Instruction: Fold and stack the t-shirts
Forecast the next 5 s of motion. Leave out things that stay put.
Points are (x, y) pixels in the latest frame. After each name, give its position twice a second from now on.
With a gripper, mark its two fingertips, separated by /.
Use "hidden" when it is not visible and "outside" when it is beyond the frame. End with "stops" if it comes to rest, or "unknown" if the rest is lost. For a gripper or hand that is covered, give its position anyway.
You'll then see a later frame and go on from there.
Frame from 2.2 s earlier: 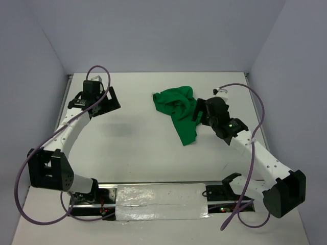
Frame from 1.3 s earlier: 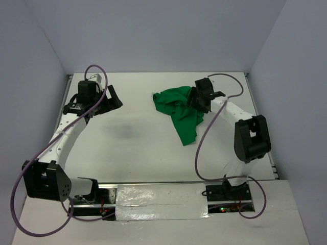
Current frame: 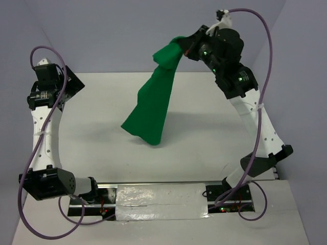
green t-shirt: (153, 97) (163, 118) (165, 125) stops
robot's left gripper: (66, 96)/(81, 84) (100, 111)/(114, 103) (132, 130)/(142, 125) (137, 130)/(145, 126) (140, 129)/(145, 127) (139, 129)/(147, 127) (141, 128)/(148, 126) (140, 125)/(148, 124) (137, 126)/(150, 124) (141, 125)/(149, 124) (144, 122)/(144, 122)
robot's right gripper: (179, 41)/(179, 41) (203, 104)/(214, 112) (190, 102)/(203, 108) (191, 104)/(203, 111) (192, 106)/(206, 113) (194, 108)/(208, 115) stops

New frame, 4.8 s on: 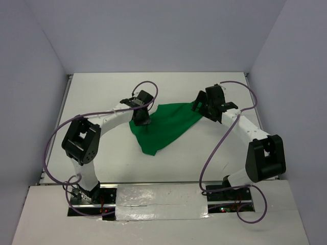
green t-shirt: (165, 125) (165, 125) (163, 122) (164, 121) (164, 121) (163, 118) (163, 97) (168, 58) (189, 104) (169, 134) (158, 133)
robot's left gripper: (143, 124)/(147, 123) (144, 123)/(144, 123) (139, 108)/(139, 108) (139, 110)/(139, 110) (139, 111)/(139, 111) (121, 108)/(121, 108) (116, 67)/(116, 67) (86, 31)/(86, 31) (73, 49)/(73, 49) (84, 68)/(84, 68) (100, 95)/(100, 95)
robot's right gripper: (193, 109)/(207, 116) (193, 109)/(206, 116) (192, 106)/(204, 111) (201, 107)/(209, 112) (205, 111)/(205, 111) (217, 106)/(217, 106) (216, 68)/(216, 68) (243, 35)/(243, 35) (291, 65)/(291, 65) (253, 65)/(253, 65) (206, 85)/(206, 85)

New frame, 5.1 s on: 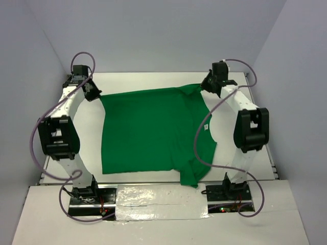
green t-shirt: (157, 133) (156, 131) (155, 125) (154, 120) (155, 123) (156, 127) stops
robot's left gripper: (98, 96)/(98, 96) (94, 93)/(94, 93) (96, 88)/(96, 88) (94, 88)/(94, 88) (95, 99)/(95, 99) (103, 105)/(103, 105) (104, 112)/(104, 112) (95, 107)/(107, 97) (100, 115)/(112, 106) (103, 113)/(109, 108) (106, 110)/(106, 110)
robot's right gripper: (202, 86)/(202, 86) (194, 84)/(194, 84) (192, 66)/(192, 66) (191, 77)/(191, 77) (195, 90)/(195, 90) (199, 102)/(199, 102) (201, 112)/(201, 113) (199, 100)/(207, 105) (196, 93)/(206, 99) (195, 97)/(200, 100) (198, 99)/(198, 99)

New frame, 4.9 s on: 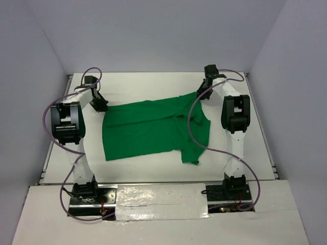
green t-shirt: (156, 128) (156, 127) (155, 117) (155, 115) (155, 113) (155, 113) (155, 113) (155, 113) (155, 113) (156, 113) (158, 119)
robot's left gripper: (107, 110)/(107, 110) (103, 106)/(103, 106) (106, 94)/(106, 94) (102, 94)/(109, 86) (74, 89)/(85, 77) (95, 143)/(104, 133) (101, 132)/(101, 132) (102, 132)/(102, 132) (102, 132)/(102, 132) (102, 133)/(102, 133) (103, 144)/(103, 144)
robot's right gripper: (198, 99)/(198, 99) (202, 102)/(202, 102) (201, 95)/(201, 95) (195, 83)/(204, 93) (207, 75)/(220, 86) (195, 128)/(208, 137) (194, 142)/(202, 150) (189, 146)/(192, 150) (188, 146)/(188, 146) (200, 140)/(200, 140) (207, 145)/(207, 145)

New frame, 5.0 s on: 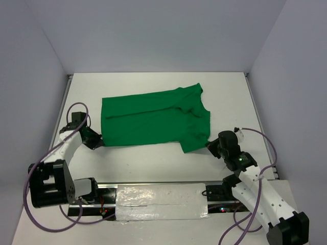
green t-shirt: (158, 119) (158, 120) (157, 114) (156, 111) stops
robot's left gripper: (103, 144)/(103, 144) (101, 137)/(101, 137) (102, 123)/(102, 123) (101, 118)/(101, 118) (102, 120)/(102, 120) (93, 112)/(101, 99) (90, 114)/(101, 101) (91, 117)/(102, 104) stops
robot's right gripper: (207, 145)/(207, 145) (209, 136)/(209, 136) (201, 112)/(201, 112) (198, 95)/(198, 95) (192, 88)/(192, 88) (183, 87)/(191, 94) (183, 108)/(188, 112) (180, 106)/(184, 109) (182, 107)/(187, 111) (181, 109)/(185, 112) (178, 103)/(178, 103)

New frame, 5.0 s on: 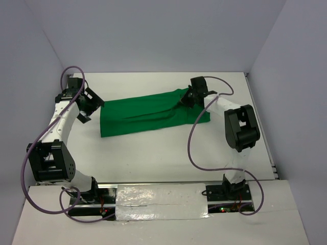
green t-shirt: (155, 111) (155, 111) (155, 111) (148, 114) (146, 120) (146, 121) (152, 121) (155, 123) (155, 123) (154, 125) (153, 130)
robot's left gripper: (90, 118)/(102, 106) (93, 120)/(106, 109) (111, 112)/(124, 106) (111, 134)/(124, 127) (119, 109)/(132, 98) (97, 107)/(108, 94) (106, 127)/(120, 117) (123, 164)/(137, 158) (128, 163)/(137, 157) (132, 161)/(132, 161) (132, 174)/(132, 174)
robot's right gripper: (178, 103)/(178, 103) (164, 95)/(171, 99) (199, 128)/(199, 128) (187, 100)/(189, 102) (182, 99)/(190, 107) (149, 147)/(156, 150) (166, 148)/(166, 148) (177, 156)/(186, 159) (170, 165)/(177, 168) (172, 169)/(172, 169) (174, 169)/(177, 170)

